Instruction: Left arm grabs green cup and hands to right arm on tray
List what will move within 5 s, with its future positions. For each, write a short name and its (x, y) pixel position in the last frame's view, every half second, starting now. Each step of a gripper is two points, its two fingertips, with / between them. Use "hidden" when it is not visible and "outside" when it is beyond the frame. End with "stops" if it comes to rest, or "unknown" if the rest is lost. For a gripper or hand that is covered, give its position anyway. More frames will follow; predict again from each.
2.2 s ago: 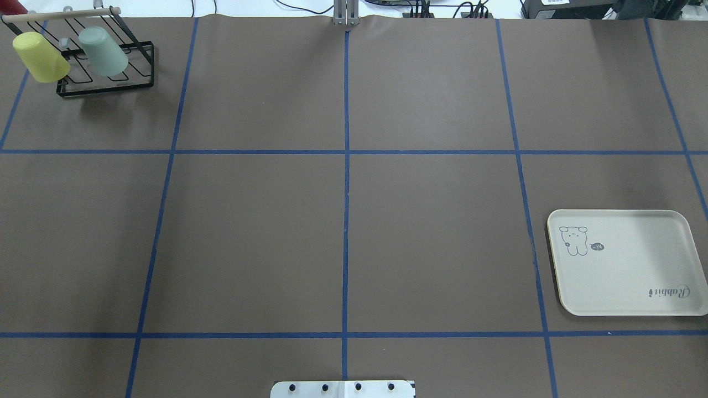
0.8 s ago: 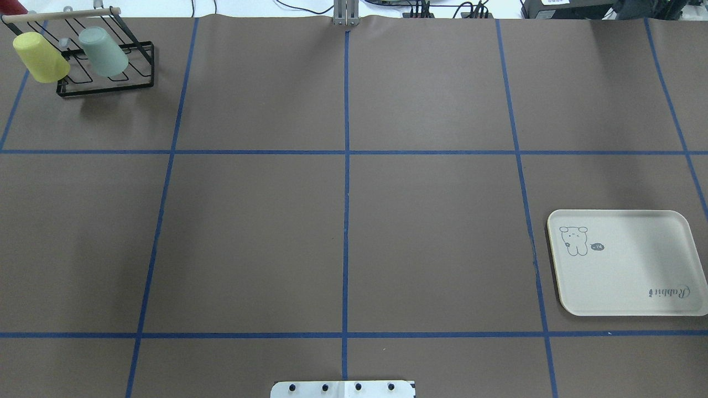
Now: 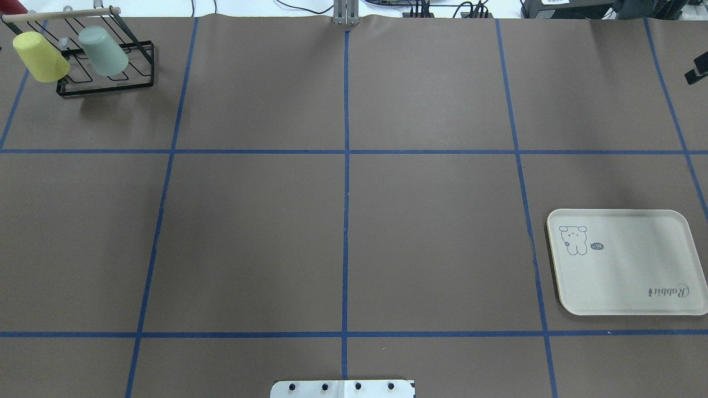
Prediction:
robot's left gripper: outside/(29, 45) (48, 39)/(89, 43) (70, 39)/(110, 42) (79, 38)/(120, 41) (80, 42)/(120, 45) (79, 44)/(119, 47) (83, 44)/(120, 47) (79, 39)/(117, 42) stops
robot's right gripper: (676, 76)/outside (656, 74)/(699, 65) (649, 78)/(692, 69) stops

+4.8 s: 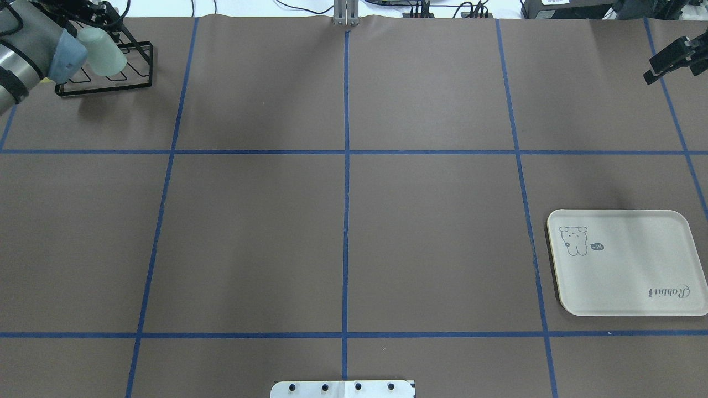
pale green cup: (101, 51) (101, 51) (103, 51) (105, 52) (99, 46) (95, 32) (87, 29) (79, 28) (93, 23) (109, 19) (126, 18)
robot's left gripper: (80, 34)/(119, 38) (79, 36)/(118, 41) (81, 39)/(119, 43) (86, 41)/(118, 45) (81, 34)/(110, 37) (76, 19)/(106, 22) (69, 10)/(98, 11) (57, 14)/(85, 13) (62, 13)/(88, 7) (77, 9)/outside (105, 18)/outside
robot's right gripper: (648, 79)/(690, 71) (648, 80)/(691, 71) (648, 80)/(691, 71) (648, 80)/(691, 71) (648, 80)/(691, 71) (648, 79)/(691, 71) (648, 79)/(691, 71) (648, 79)/(691, 71) (633, 73)/(674, 71) (608, 54)/(645, 62) (594, 38)/(627, 56)

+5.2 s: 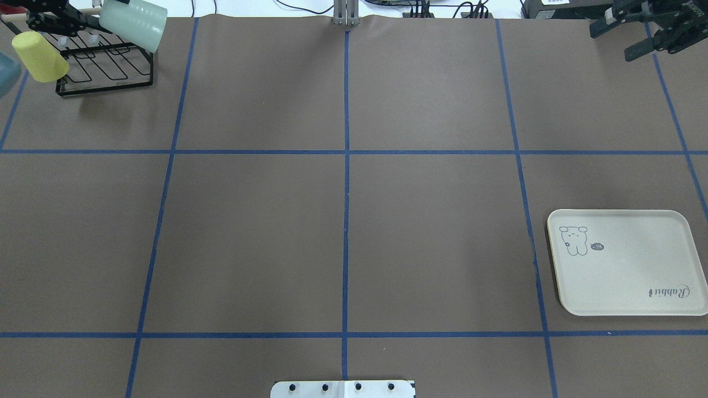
pale green cup: (134, 22) (159, 34) (179, 42) (202, 52) (232, 71) (270, 102) (306, 142) (326, 158) (328, 158) (326, 162) (328, 166)
robot's left gripper: (114, 25)/outside (140, 40)/(148, 6) (160, 50)/(168, 14) (184, 63)/(192, 25) (214, 85)/(220, 41) (251, 117)/(253, 66) (280, 157)/(285, 107) (304, 176)/(309, 127) (307, 176)/(312, 127) (305, 178)/(310, 130) (306, 181)/(312, 133)
robot's right gripper: (592, 34)/(624, 55) (590, 21)/(622, 50) outside/(617, 29) outside/(591, 30) (540, 18)/(552, 60) (513, 50)/(518, 94) (474, 80)/(467, 129) (430, 111)/(416, 165) (406, 130)/(391, 185) (384, 127)/(376, 183) (368, 125)/(365, 181)

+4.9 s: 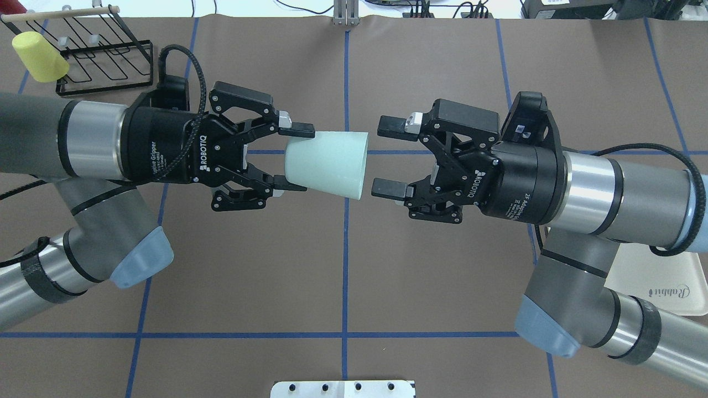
pale green cup: (327, 164) (332, 176) (333, 180) (335, 184) (336, 183) (340, 180) (357, 173) (400, 153) (442, 133) (496, 108) (564, 95)
robot's left gripper: (305, 180)/(311, 132) (309, 191)/(316, 144) (312, 197)/(319, 151) (313, 198)/(320, 153) (313, 198)/(321, 153) (308, 200)/(316, 144) (302, 201)/(310, 138) (295, 192)/(305, 137) (261, 164)/(280, 126) (170, 132)/(192, 106) (52, 124)/(85, 118)
robot's right gripper: (372, 126)/(368, 182) (358, 121)/(358, 178) (357, 121)/(358, 178) (351, 129)/(354, 174) (347, 140)/(349, 164) (350, 154)/(350, 155) (359, 154)/(359, 155) (392, 135)/(393, 136) (431, 118)/(432, 119) (485, 91)/(486, 92) (568, 76)/(570, 76)

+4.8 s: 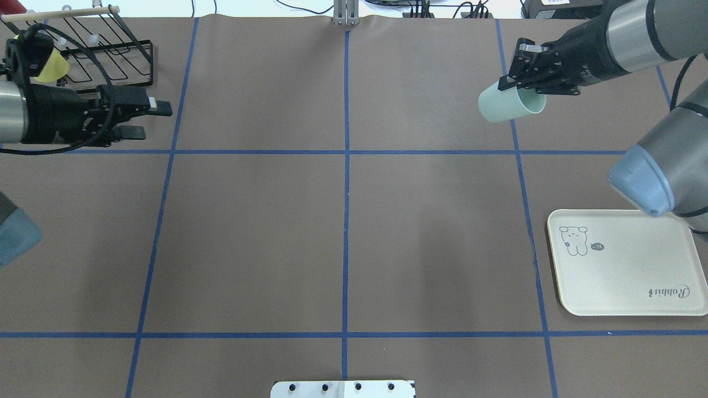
pale green cup: (511, 101) (621, 88) (660, 117) (678, 151) (659, 187) (648, 211) (637, 236) (636, 245) (639, 249) stops
robot's left gripper: (110, 129)/(136, 113) outside/(33, 119) outside outside outside outside stops
robot's right gripper: (526, 80)/(527, 80) (605, 76)/(607, 76) (651, 105)/(653, 105) (670, 143)/(671, 143) (637, 182)/(639, 182) (617, 218)/(618, 218) (612, 240)/(613, 240) (624, 248)/(626, 248) (621, 249)/(626, 249) (604, 238)/(640, 235) (653, 196)/(698, 188)

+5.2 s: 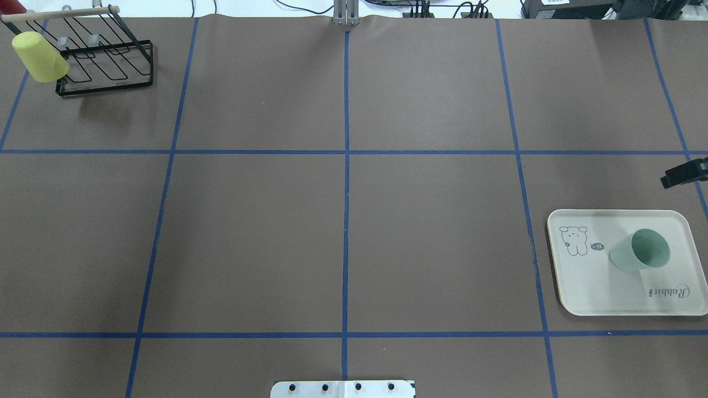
robot's right gripper: (674, 175)/outside outside outside outside outside outside outside outside outside outside outside

